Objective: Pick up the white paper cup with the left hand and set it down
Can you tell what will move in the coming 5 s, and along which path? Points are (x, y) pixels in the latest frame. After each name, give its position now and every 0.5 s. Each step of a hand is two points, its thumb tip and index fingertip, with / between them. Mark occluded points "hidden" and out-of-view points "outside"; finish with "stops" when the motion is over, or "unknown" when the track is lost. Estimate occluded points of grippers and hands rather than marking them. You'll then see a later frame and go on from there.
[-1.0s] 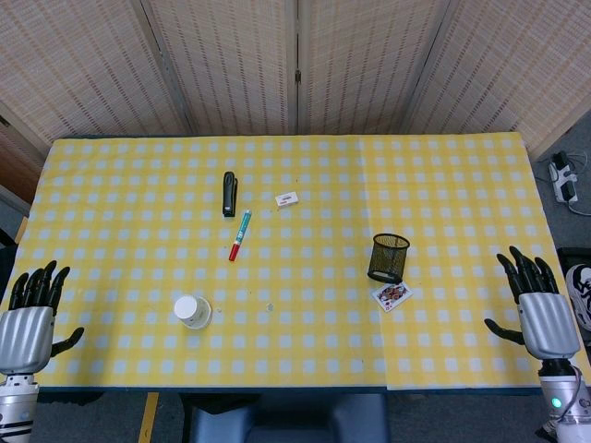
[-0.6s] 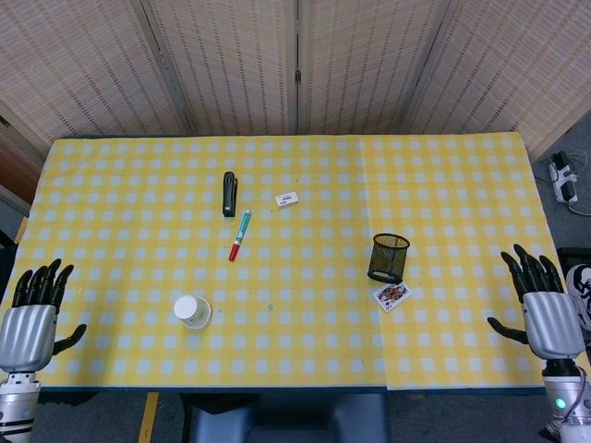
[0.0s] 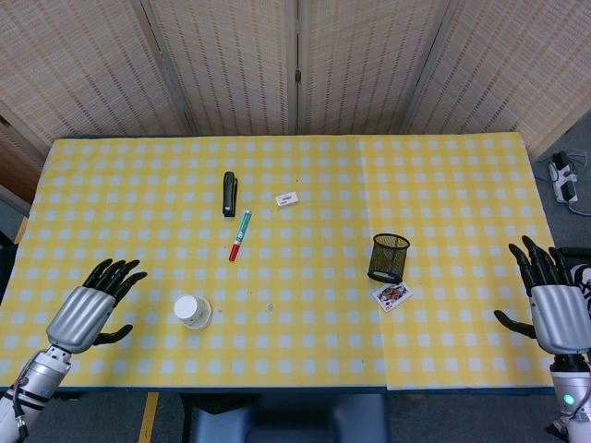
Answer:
white paper cup: (192, 311) (192, 311) (192, 311) (192, 311) (192, 311) (192, 311) (194, 310) (191, 303) (183, 296) stops
white paper cup: (194, 312) (194, 312) (194, 312) (194, 312) (194, 312) (194, 312) (196, 311) (193, 304) (185, 297) (185, 294) (191, 295)
left robot hand: (131, 327)/(146, 274) (167, 335)/(193, 288) (184, 330)/(211, 294) (185, 326)/(209, 293) (182, 322)/(203, 294) (181, 320)/(200, 294) (183, 319)/(199, 294) (178, 313)/(195, 288) (171, 307)/(187, 283) (168, 302)/(182, 277) (171, 302)/(184, 276)

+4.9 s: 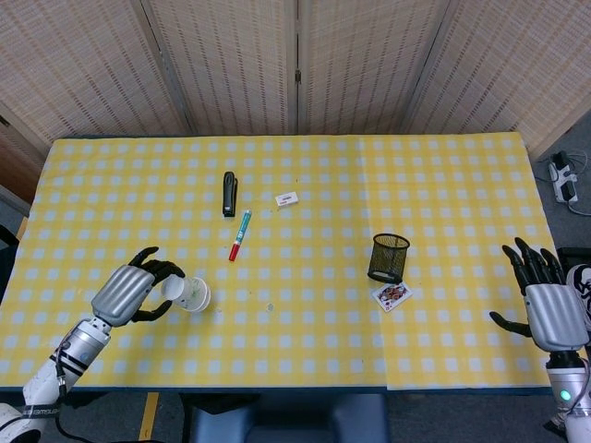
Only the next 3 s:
white paper cup: (184, 292) (184, 293) (160, 282) (153, 295) (157, 299) stops
left robot hand: (171, 302)/(184, 276) (173, 302)/(185, 277) (150, 294)/(160, 267) (144, 307)/(154, 280) (149, 309)/(159, 283) (150, 306)/(165, 270) (139, 299)/(151, 256)

